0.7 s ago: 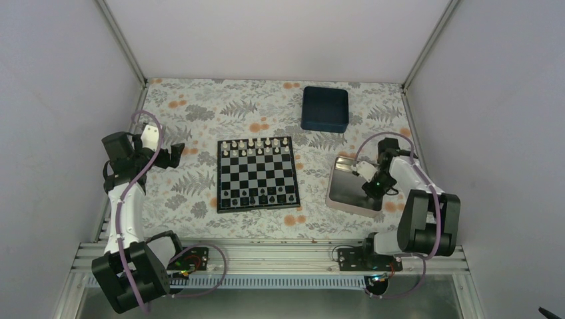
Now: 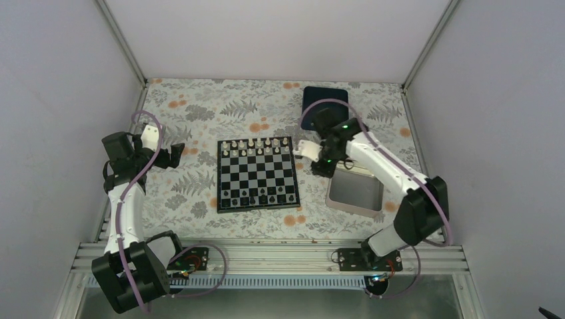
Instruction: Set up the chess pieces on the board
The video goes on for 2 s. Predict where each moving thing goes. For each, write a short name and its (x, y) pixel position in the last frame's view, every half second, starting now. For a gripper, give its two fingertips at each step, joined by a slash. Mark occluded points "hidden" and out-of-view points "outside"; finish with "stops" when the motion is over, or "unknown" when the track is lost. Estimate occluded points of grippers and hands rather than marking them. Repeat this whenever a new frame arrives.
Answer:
robot's right gripper: (315, 173)/(316, 171) (293, 188)/(293, 186) (289, 188)/(290, 186) (290, 189)/(290, 187) (292, 185)/(298, 163)

